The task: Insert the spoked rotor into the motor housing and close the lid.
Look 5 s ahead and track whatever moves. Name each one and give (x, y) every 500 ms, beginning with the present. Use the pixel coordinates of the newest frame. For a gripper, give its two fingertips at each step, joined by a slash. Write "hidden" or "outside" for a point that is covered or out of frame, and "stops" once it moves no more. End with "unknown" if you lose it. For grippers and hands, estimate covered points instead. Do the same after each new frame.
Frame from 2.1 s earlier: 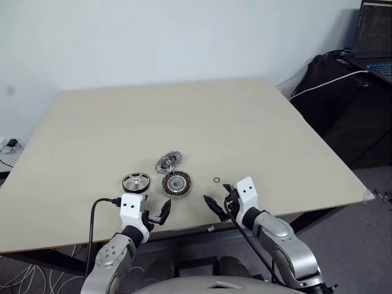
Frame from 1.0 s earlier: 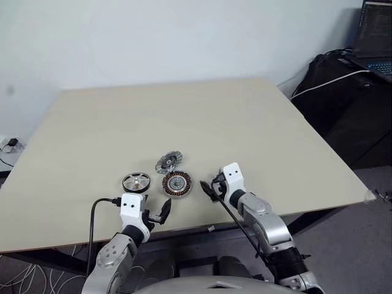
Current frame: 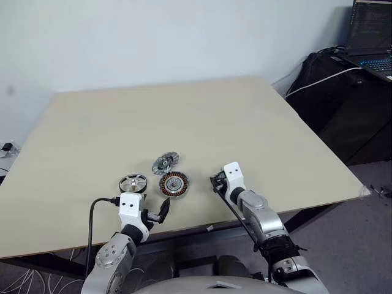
right gripper: (211, 178)/(215, 176) (190, 177)/(193, 175) (189, 177)/(195, 172) (205, 179)/(218, 171) (201, 182)/(219, 172) (205, 183)/(220, 174) (206, 177)/(215, 173) (206, 171)/(210, 169) (205, 178)/(215, 171) (208, 180)/(216, 175) (212, 180)/(215, 177)

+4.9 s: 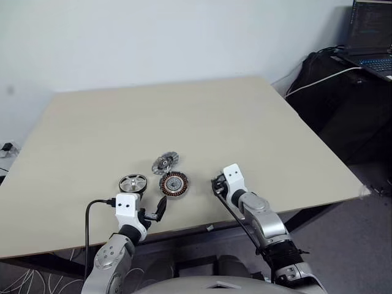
spoked rotor: (133, 184) (133, 184) (133, 184) (133, 184) (133, 184) (133, 184) (133, 184) (133, 184) (134, 184) (135, 180) (120, 159)
left gripper: (142, 194)/(166, 195) (142, 194)/(166, 196) (141, 195)/(165, 196) (140, 196)/(163, 197) (135, 196)/(159, 196) (127, 196)/(152, 193) (120, 195)/(144, 190) (116, 196)/(132, 183) (125, 191)/(132, 181) (126, 185)/(127, 181) (111, 167)/(112, 164)
right gripper: (213, 180)/(216, 178) (202, 177)/(205, 176) (175, 178)/(177, 176) (171, 184)/(174, 181) (170, 185)/(173, 182) (172, 184)/(175, 182) (174, 184)/(177, 182) (187, 183)/(190, 181) (192, 181)/(195, 180) (194, 182)/(197, 180) (197, 184)/(200, 183)

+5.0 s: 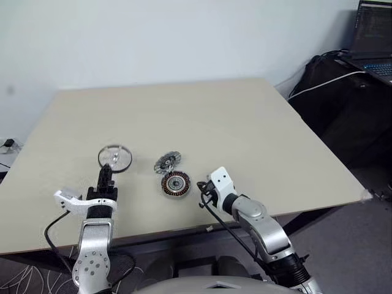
spoked rotor: (115, 159) (187, 163) (180, 178) (175, 180) (177, 181) (176, 183) (176, 183) stops
left gripper: (107, 167)/(107, 164) (174, 169)/(176, 166) (167, 180)/(168, 177) (164, 183)/(165, 180) (167, 181)/(168, 178) (162, 183)/(167, 176) (138, 191)/(152, 185) (143, 196)/(152, 194) (151, 196)/(154, 195) stops
right gripper: (197, 184)/(200, 183) (198, 186)/(200, 184) (198, 184)/(200, 183) (198, 184)/(200, 183) (198, 184)/(200, 183) (197, 183)/(199, 181) (190, 178)/(192, 176) (177, 177)/(179, 175) (171, 182)/(174, 179) (176, 187)/(178, 183) (177, 187)/(179, 182)

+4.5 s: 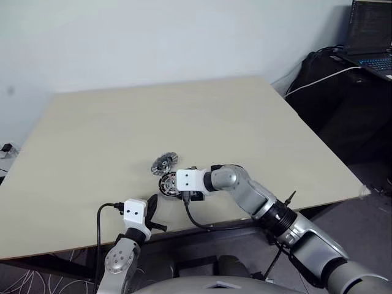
spoked rotor: (173, 184) (173, 184) (173, 184) (173, 184) (177, 183) (185, 183) (202, 183) (195, 184) (190, 183) (184, 184) (183, 184)
motor housing with copper coils: (174, 186) (174, 186) (174, 186) (174, 186) (176, 185) (183, 185) (200, 186) (193, 186) (189, 185) (184, 186) (183, 186)
round grey motor lid: (165, 164) (165, 164) (165, 164) (165, 164) (174, 163) (194, 164) (223, 170) hidden hidden hidden (199, 174)
right gripper: (176, 187)/(178, 183) (177, 187)/(179, 182) (179, 186)/(181, 181) (179, 186)/(183, 179) (180, 189)/(185, 177) (187, 189)/(189, 177) (195, 189)/(198, 177) (183, 188)/(192, 176) (178, 186)/(186, 175) (167, 183)/(178, 174) (151, 136)/(170, 129)

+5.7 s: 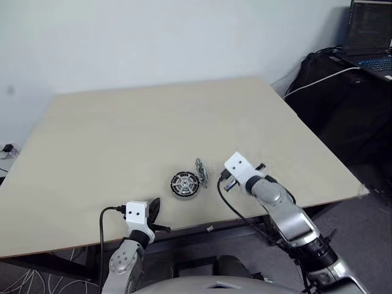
round grey motor lid: (202, 173) (201, 172) (192, 172) (191, 173) (192, 174) (190, 177) (185, 182) stops
right gripper: (224, 175)/(227, 173) (207, 184)/(209, 182) (192, 182)/(194, 180) (191, 171)/(193, 168) (193, 161)/(195, 159) (189, 171)/(191, 169) (180, 177)/(184, 174) (179, 175)/(190, 165) (177, 186)/(192, 171) stops

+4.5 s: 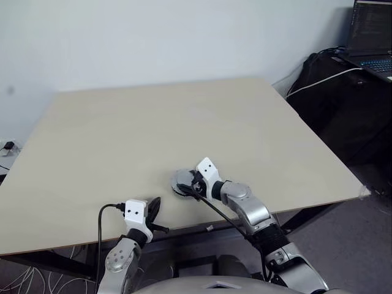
left gripper: (158, 197)/(160, 197) (158, 197)/(160, 197) (158, 198)/(160, 197) (158, 198)/(160, 198) (158, 198)/(160, 198) (158, 198)/(160, 197) (161, 193)/(163, 192) (166, 187)/(168, 185) (171, 183)/(173, 180) (176, 183)/(177, 180) (177, 183)/(178, 181)

